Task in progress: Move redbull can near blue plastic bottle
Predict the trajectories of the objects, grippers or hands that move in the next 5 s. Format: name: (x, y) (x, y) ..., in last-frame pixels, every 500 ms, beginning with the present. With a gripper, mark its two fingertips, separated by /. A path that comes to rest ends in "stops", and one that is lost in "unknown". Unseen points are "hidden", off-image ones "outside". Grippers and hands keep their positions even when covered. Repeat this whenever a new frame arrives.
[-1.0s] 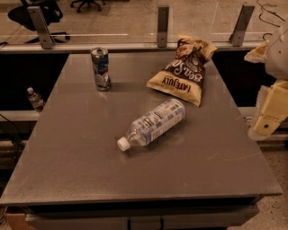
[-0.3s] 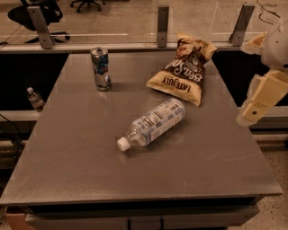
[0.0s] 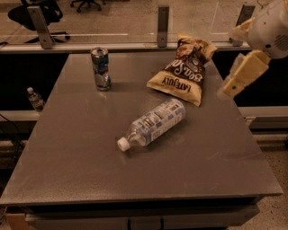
blue and silver Red Bull can: (101, 69) (101, 69) (101, 69) (101, 69) (101, 69) (101, 69) (101, 69) (101, 69) (101, 69) (103, 68) (114, 64)
robot gripper with yellow fingers: (221, 95)/(230, 34) (197, 70)/(215, 22) (178, 61)/(202, 20) (159, 64)/(183, 26) (129, 64)/(151, 29) (110, 67)/(132, 34) (99, 71)/(119, 38) (93, 72)/(109, 44) (91, 68)/(98, 53) (95, 64)/(100, 54) (107, 61)/(111, 51)

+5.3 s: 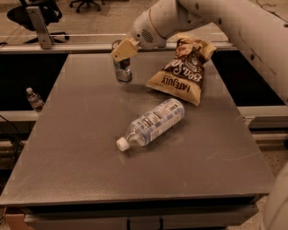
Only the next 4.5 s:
blue and silver Red Bull can: (122, 62) (135, 75) (144, 85) (149, 90) (148, 92) (147, 94) (147, 95) stops
robot gripper with yellow fingers: (114, 58)/(119, 48) (126, 69)/(131, 58) (135, 78)/(141, 67) (140, 85)/(146, 73) (139, 87)/(145, 74) (138, 90)/(145, 75) (136, 92)/(148, 71) (132, 95)/(152, 65) (142, 96)/(166, 61) (161, 105)/(183, 67)

